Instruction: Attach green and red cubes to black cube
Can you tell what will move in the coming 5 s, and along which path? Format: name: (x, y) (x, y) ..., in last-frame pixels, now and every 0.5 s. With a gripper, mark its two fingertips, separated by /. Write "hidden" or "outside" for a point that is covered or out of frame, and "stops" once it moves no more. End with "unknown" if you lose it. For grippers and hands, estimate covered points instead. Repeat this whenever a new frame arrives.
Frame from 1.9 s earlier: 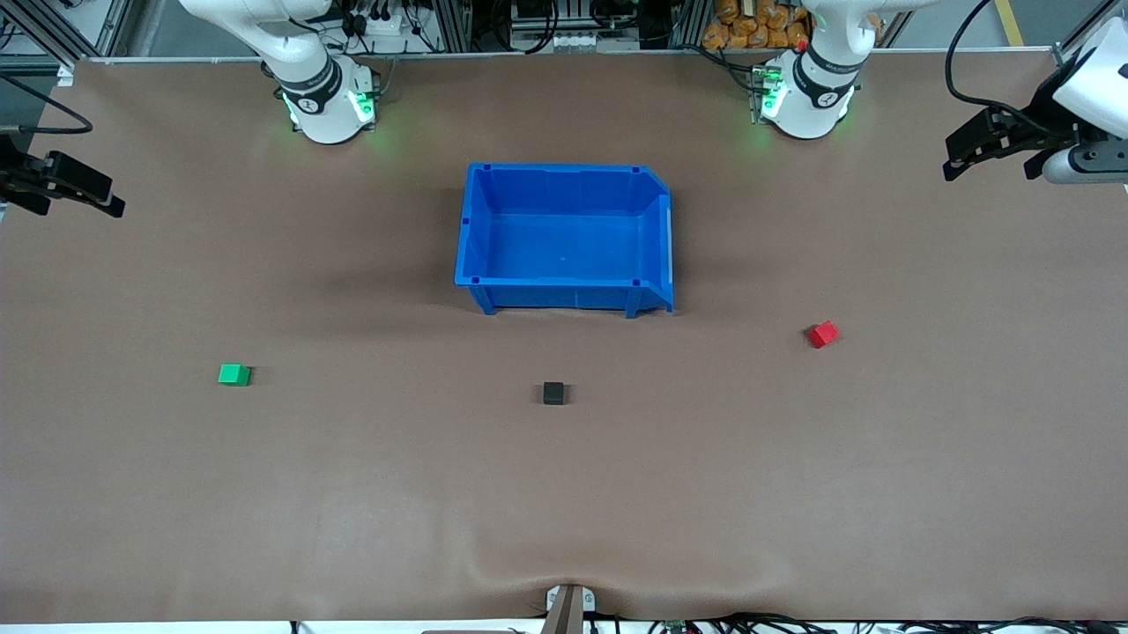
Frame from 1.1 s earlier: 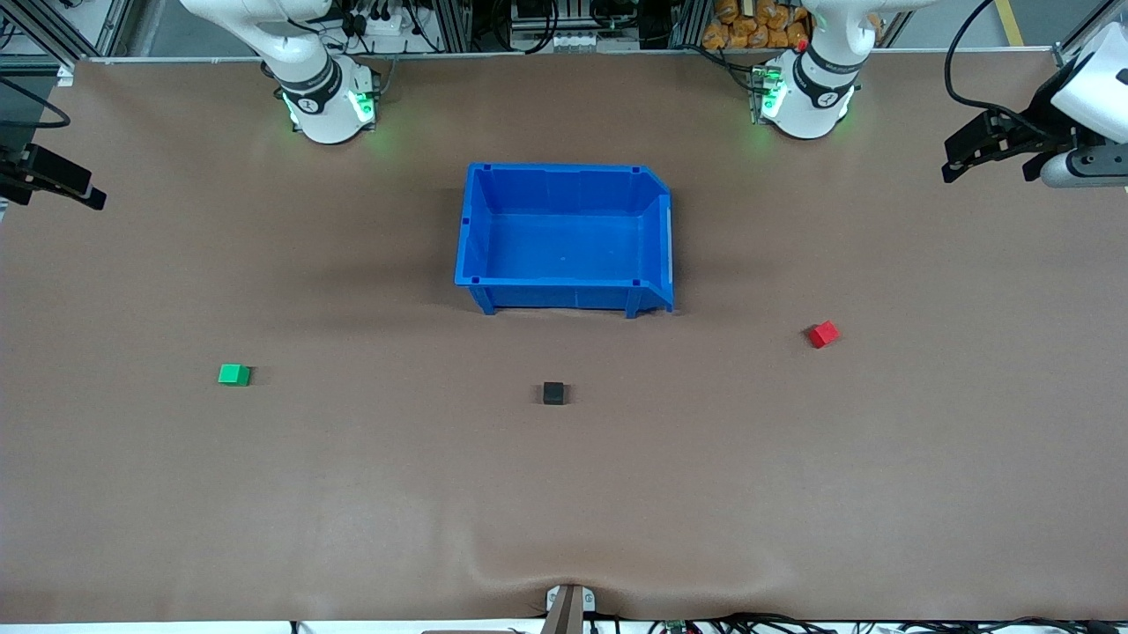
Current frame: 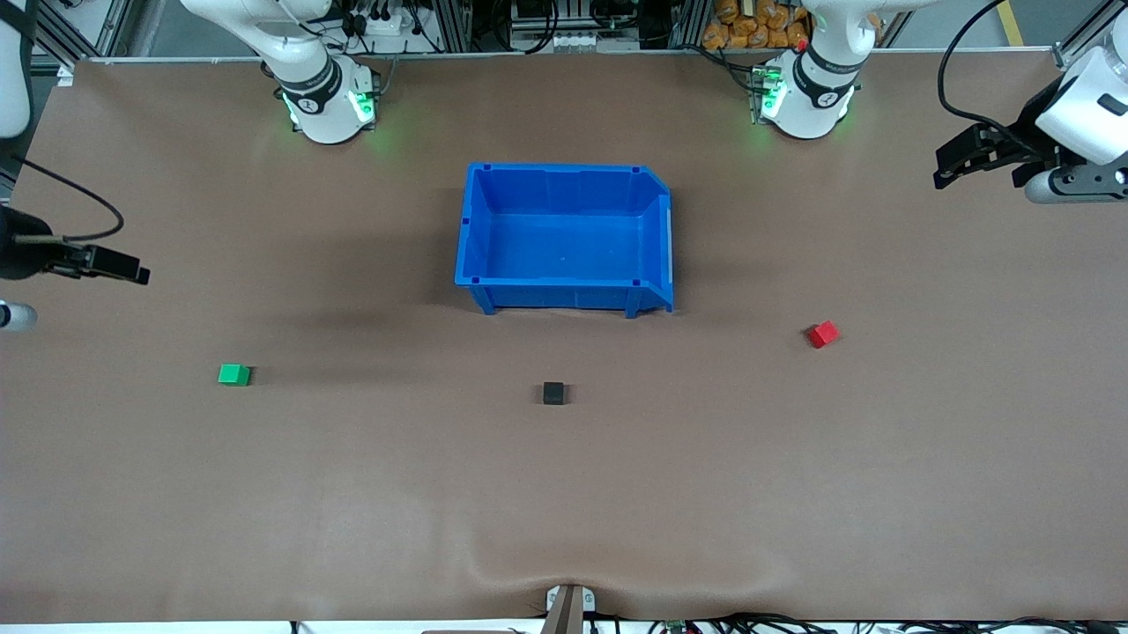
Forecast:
green cube: (234, 375) (234, 375) (234, 375) (234, 375) (234, 375) (234, 375) (234, 375) (234, 375) (221, 391) (225, 420) (268, 420)
robot's left gripper: (943, 188)/(1018, 186) (934, 195)/(1006, 192) (919, 224)/(987, 221) (902, 253)/(965, 251) (887, 274)/(947, 272) (883, 298)/(940, 293) (908, 299)/(964, 290) (904, 301)/(959, 288) (890, 303)/(943, 285) (883, 310)/(934, 290) (891, 321)/(936, 297)
robot's right gripper: (83, 271)/(144, 276) (112, 313)/(170, 317) (140, 348)/(190, 355) (173, 374)/(219, 379) (199, 370)/(243, 373) (206, 369)/(250, 369) (215, 370)/(247, 370) (223, 370)/(242, 370) (211, 386)/(230, 382) (210, 422)/(230, 410) (245, 444)/(262, 425)

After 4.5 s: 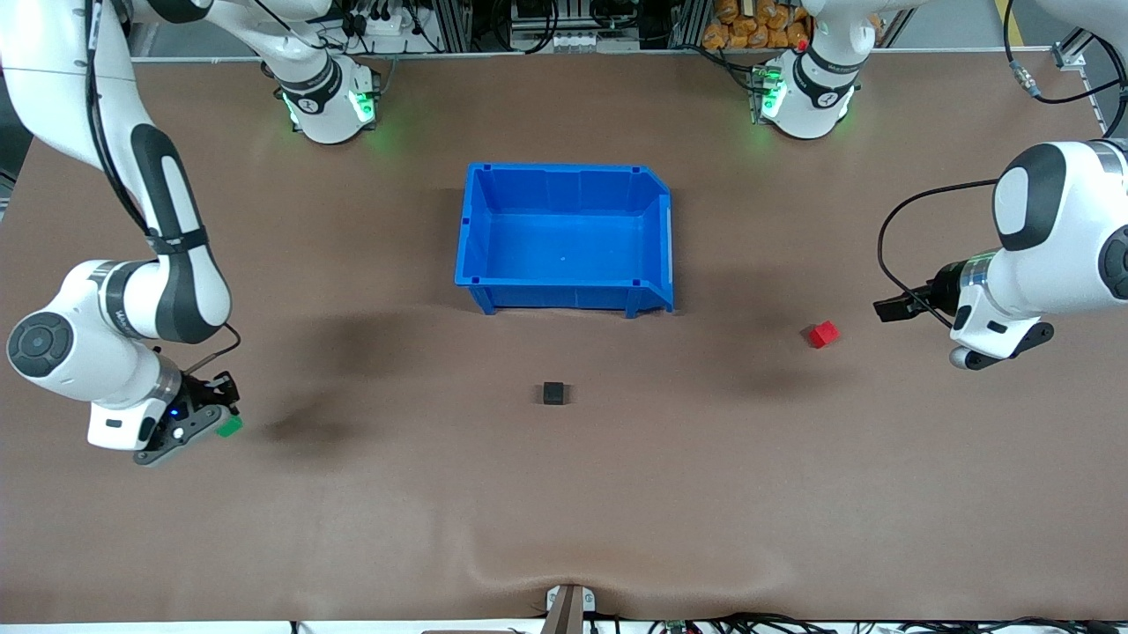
green cube: (226, 423) (272, 420) (319, 418) hidden hidden hidden hidden hidden hidden hidden hidden
red cube: (823, 335) (823, 335) (823, 335) (823, 335) (823, 335) (823, 335) (823, 335) (822, 337) (824, 343) (824, 356) (807, 367)
robot's left gripper: (883, 310)/(933, 289) (889, 322)/(934, 297) (864, 337)/(900, 309) (841, 350)/(873, 320) (834, 353)/(864, 324) (829, 353)/(855, 329) (827, 351)/(849, 331) (819, 350)/(839, 334) (822, 352)/(836, 340) (826, 368)/(839, 356) (810, 380)/(823, 366)
robot's right gripper: (212, 424)/(232, 411) (250, 444)/(266, 425) (303, 425)/(315, 404) (367, 414)/(374, 392) (404, 424)/(406, 401) (472, 405)/(473, 384) (492, 402)/(493, 382) (515, 403)/(515, 383) (524, 399)/(524, 379) (530, 396)/(531, 376) (534, 411)/(534, 372)

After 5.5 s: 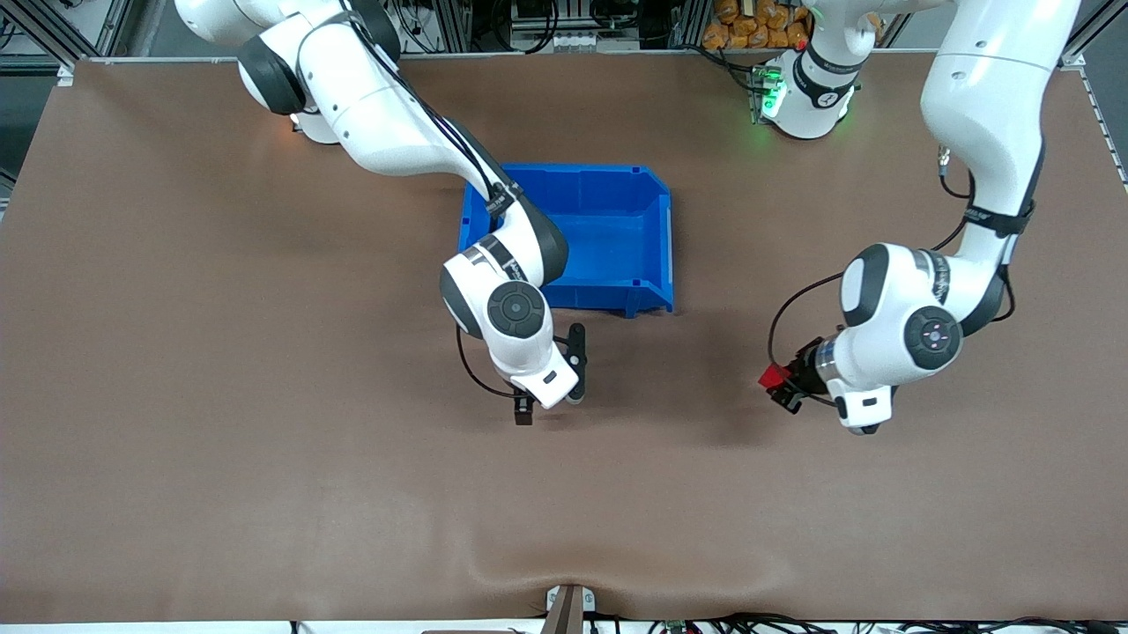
red cube: (772, 379) (706, 385) (651, 384) (607, 375) (589, 383) (580, 386) (578, 385) (577, 387) (574, 394) stops
robot's left gripper: (777, 390)/(787, 373) (705, 399)/(710, 379) (656, 393)/(659, 373) (615, 381)/(618, 362) (598, 391)/(597, 372) (589, 389)/(588, 370) (589, 389)/(589, 370) (588, 390)/(588, 371) (582, 403)/(580, 384) (582, 408)/(580, 384) (592, 419)/(594, 371)
robot's right gripper: (527, 412)/(528, 365) (432, 446)/(448, 394) (241, 461)/(283, 405) (45, 397)/(111, 345) (11, 294)/(85, 263) (26, 221)/(96, 212) (32, 211)/(98, 213) (56, 227)/(123, 233) (33, 223)/(101, 231) stops

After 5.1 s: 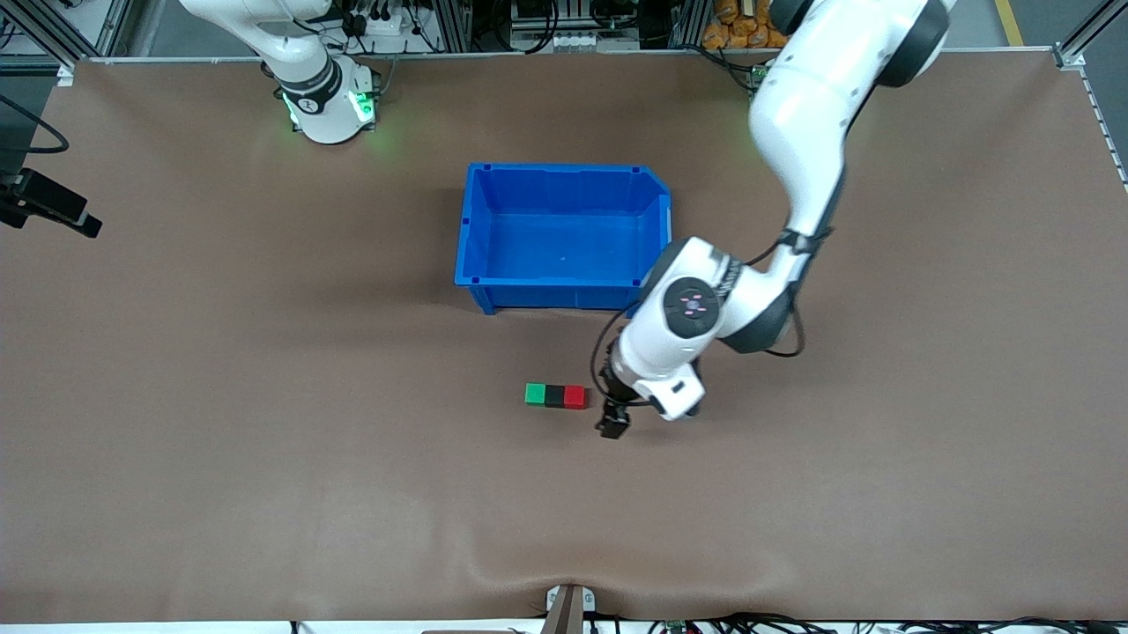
robot's left gripper: (605, 422)/(608, 373) (701, 429)/(713, 374) (792, 400)/(821, 349) (836, 353)/(878, 309) (875, 317)/(925, 280) (919, 299)/(977, 270) (930, 280)/(991, 253) (944, 257)/(1009, 235) (926, 225)/(991, 208) (912, 199)/(979, 185) (922, 193)/(991, 179)

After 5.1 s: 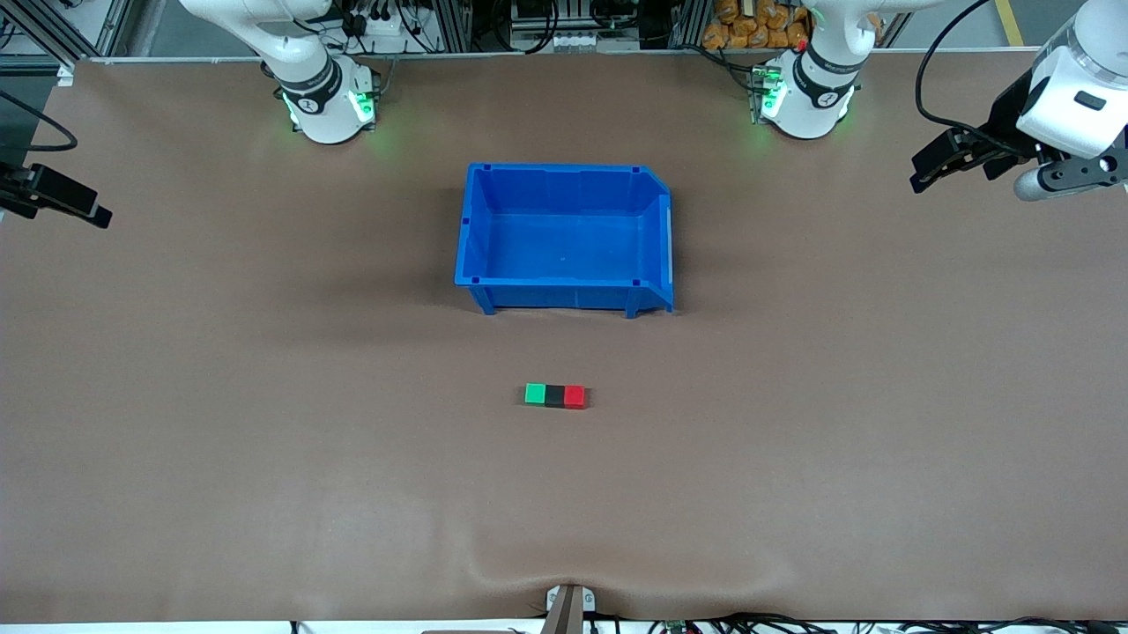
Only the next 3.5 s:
robot's left gripper: (922, 192)/(991, 178) (922, 193)/(990, 179) (927, 193)/(997, 179) (928, 196)/(998, 183) (928, 194)/(998, 181) (930, 181)/(1001, 167) (941, 175)/(1014, 163) (947, 173)/(1021, 163)

